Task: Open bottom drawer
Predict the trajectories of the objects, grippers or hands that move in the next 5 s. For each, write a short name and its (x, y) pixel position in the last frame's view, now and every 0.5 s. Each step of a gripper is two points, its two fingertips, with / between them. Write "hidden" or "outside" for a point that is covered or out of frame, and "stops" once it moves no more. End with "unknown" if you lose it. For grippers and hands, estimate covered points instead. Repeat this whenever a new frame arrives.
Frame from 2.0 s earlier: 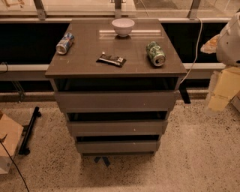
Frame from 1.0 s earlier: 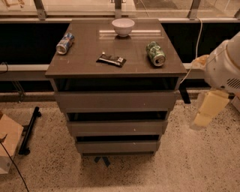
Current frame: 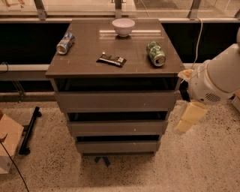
robot gripper with yellow fingers: (178, 75)/(178, 132) (172, 84)/(168, 137) (167, 94)/(159, 143) (162, 105)/(153, 150) (159, 105)/(151, 152) (154, 114)/(147, 159) (150, 119)/(144, 163) (148, 124)/(141, 166) (147, 127)/(142, 167) (146, 127)/(139, 166) (144, 128)/(137, 166)

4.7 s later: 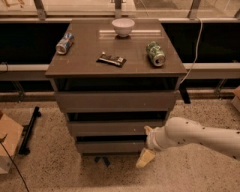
robot gripper with yellow fingers: (145, 127)/(138, 166) (143, 129)/(136, 166) (143, 130)/(136, 167) (146, 133)/(138, 166) (146, 134)/(140, 166) (146, 135)/(140, 167) stops

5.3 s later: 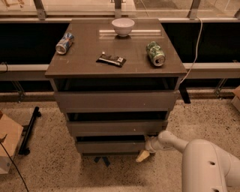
grey drawer: (118, 144) (118, 144) (118, 145) (117, 149) (117, 150) (117, 152) (117, 152) (118, 155) (118, 158) (118, 161) (118, 164)
robot gripper with yellow fingers: (145, 136)/(137, 161) (143, 137)/(136, 159) (141, 138)/(135, 155) (140, 144)/(136, 155) (138, 148)/(136, 156) (138, 150)/(134, 169) (138, 149)/(134, 178) (140, 156)/(136, 178) (141, 161)/(137, 180) (141, 165)/(138, 185) (141, 169)/(139, 190)

